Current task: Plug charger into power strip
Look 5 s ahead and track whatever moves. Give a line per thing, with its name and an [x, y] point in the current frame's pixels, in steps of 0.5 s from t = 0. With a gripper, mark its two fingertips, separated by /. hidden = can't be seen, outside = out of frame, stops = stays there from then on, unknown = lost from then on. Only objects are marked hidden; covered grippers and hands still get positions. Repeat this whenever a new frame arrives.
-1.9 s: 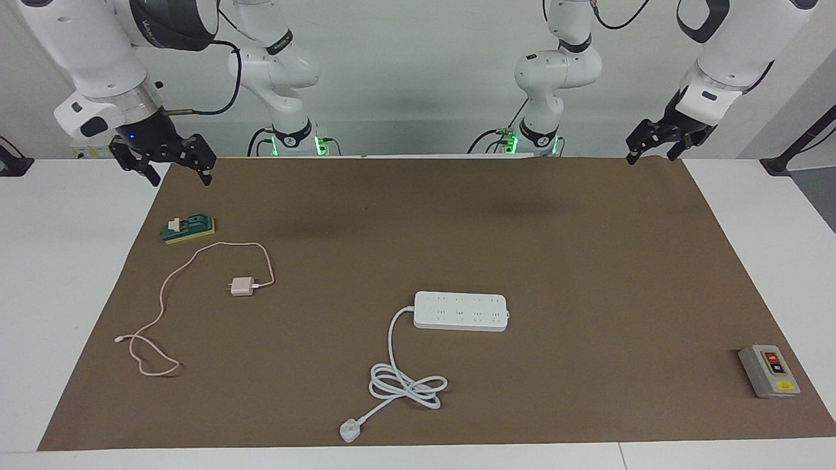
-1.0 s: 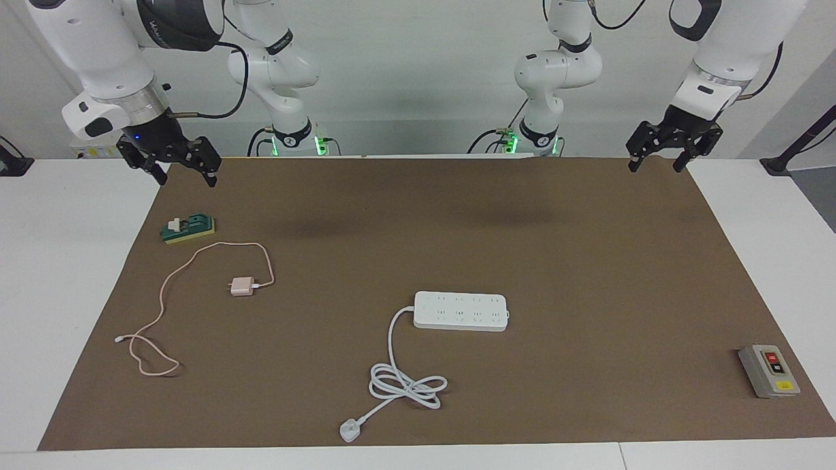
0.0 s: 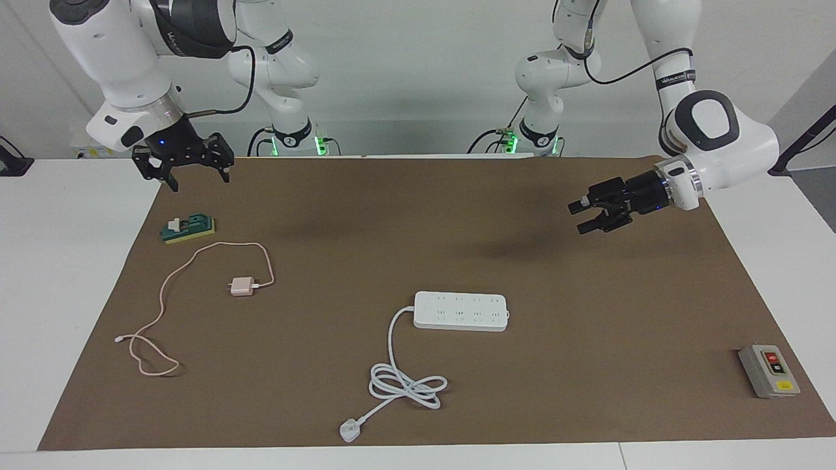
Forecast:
robot's left gripper: [574, 211]/[583, 230] [524, 203]/[523, 227] [497, 238]/[488, 253] [483, 229]/[477, 252] [479, 227]/[474, 252] [470, 222]/[462, 245] stops
robot's right gripper: [177, 188]/[225, 179] [181, 194]/[228, 186] [184, 209]/[229, 201] [204, 220]/[235, 231] [208, 228]/[226, 250] [208, 238]/[206, 269] [230, 252]/[222, 284] [231, 258]/[223, 289] [239, 265]/[233, 295] stops

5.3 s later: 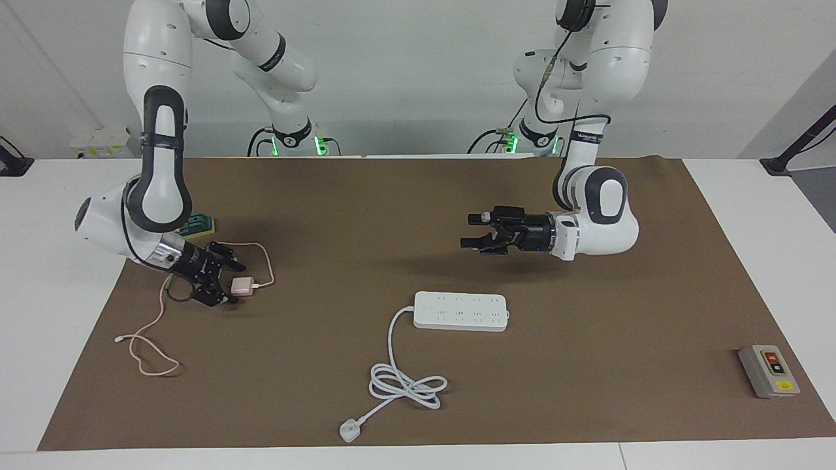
pink charger with cable: [242, 286] [242, 286] [244, 287] [264, 288] [317, 283] [384, 269] [420, 259] [431, 249] stops
robot's right gripper: [244, 271]/[237, 301] [246, 277]/[240, 300] [248, 282]/[244, 297] [259, 284]/[256, 300] [324, 279]/[321, 296] [390, 263]/[387, 280] [423, 252]/[421, 270] [434, 243]/[433, 260] [430, 240]/[428, 257] stops

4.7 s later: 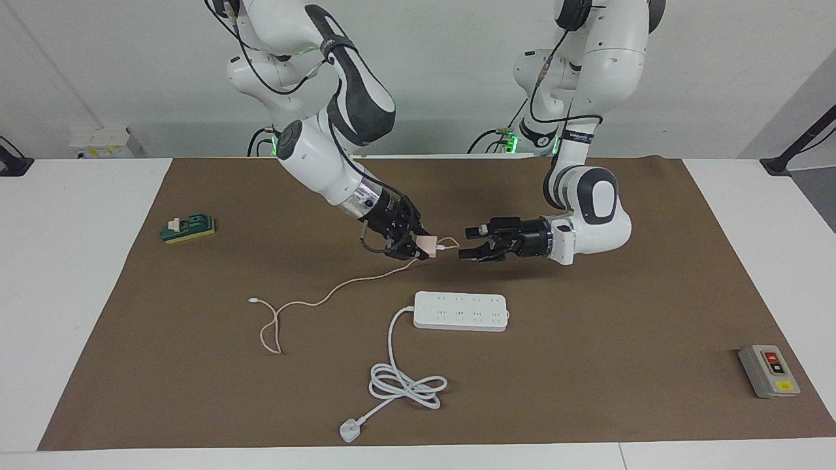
pink charger with cable: [426, 245] [426, 245] [429, 243] [432, 242] [432, 242] [432, 242] [432, 242] [434, 242] [443, 245] [497, 258] [592, 252]
robot's left gripper: [469, 235]/[462, 255] [465, 237]/[459, 257] [448, 239]/[447, 260] [438, 235]/[437, 256] [437, 236]/[436, 256] [433, 239]/[433, 254] [432, 244]/[432, 252] [433, 245]/[433, 252] [441, 249]/[441, 256] [496, 263]/[498, 270] [597, 256]/[607, 261]
robot's right gripper: [428, 240]/[426, 257] [428, 240]/[426, 257] [428, 239]/[426, 256] [434, 236]/[432, 253] [434, 236]/[432, 253] [434, 236]/[432, 253] [433, 235]/[431, 252] [433, 233]/[431, 254] [430, 226]/[425, 259] [395, 237]/[388, 271] [317, 250]/[298, 285]

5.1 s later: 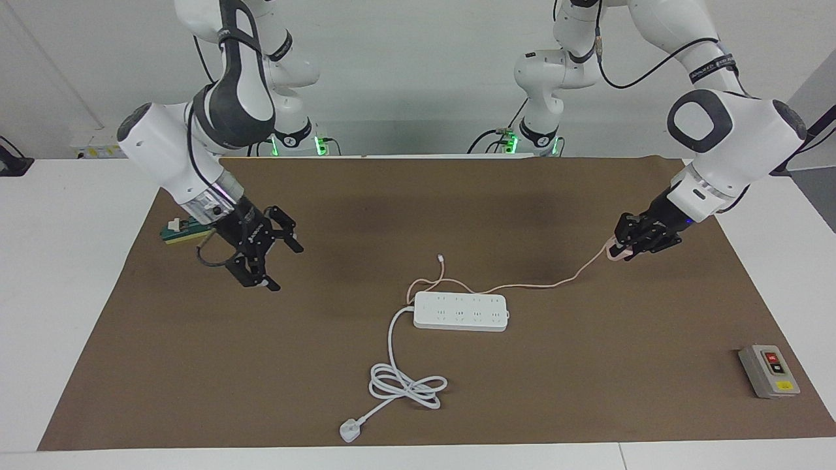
pink charger with cable: [618, 249] [624, 244] [623, 250] [611, 254] [588, 258] [563, 269] [537, 290] [522, 298] [509, 306] [504, 308] [501, 303]
robot's left gripper: [614, 253]/[625, 256] [621, 247]/[633, 249] [623, 257]/[635, 256] [636, 260]/[643, 253] [614, 263]/[615, 253] [575, 273]/[575, 261] [538, 303]/[536, 290] [534, 301]/[533, 288] [518, 316]/[516, 303] [516, 313]/[515, 300] [513, 307]/[512, 295]
robot's right gripper: [299, 253]/[278, 288] [260, 242]/[252, 273] [237, 195]/[256, 215] [226, 212]/[251, 230] [226, 212]/[251, 230] [217, 215]/[245, 231] [216, 215]/[245, 230] [216, 215]/[245, 230] [213, 215]/[245, 228] [205, 217]/[235, 229] [182, 221]/[223, 222]

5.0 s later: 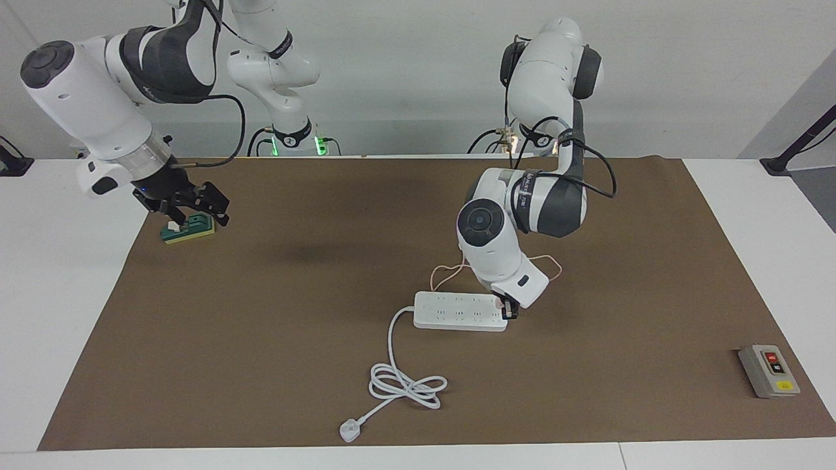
robot's right gripper: [183, 221]/[223, 222] [157, 210]/[205, 202] [145, 201]/[191, 198] [140, 194]/[186, 194] [146, 194]/[192, 193] [181, 206]/[229, 202] [139, 195]/[186, 196] [138, 193]/[185, 193] [137, 186]/[184, 187] stops

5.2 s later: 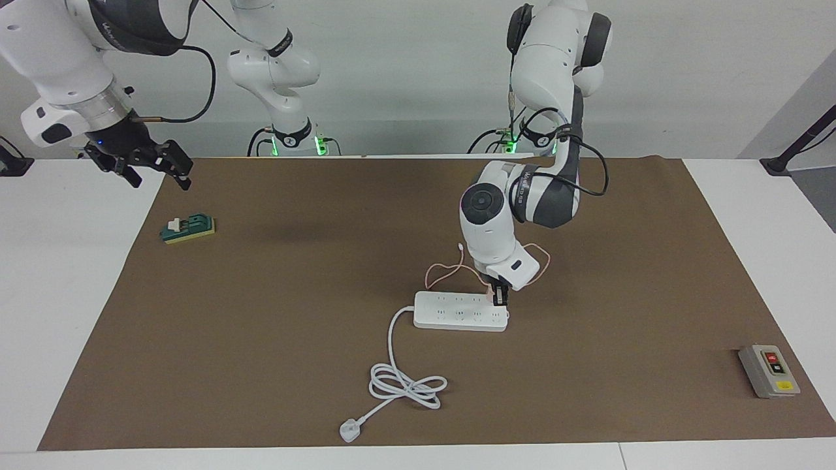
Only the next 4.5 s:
robot's left gripper: [504, 300]/[503, 288] [504, 300]/[503, 288] [505, 302]/[504, 291] [505, 302]/[504, 291] [503, 304]/[503, 293] [503, 304]/[503, 293] [507, 311]/[506, 289] [540, 302]/[536, 267] [599, 259]/[603, 225] [668, 200]/[693, 179]

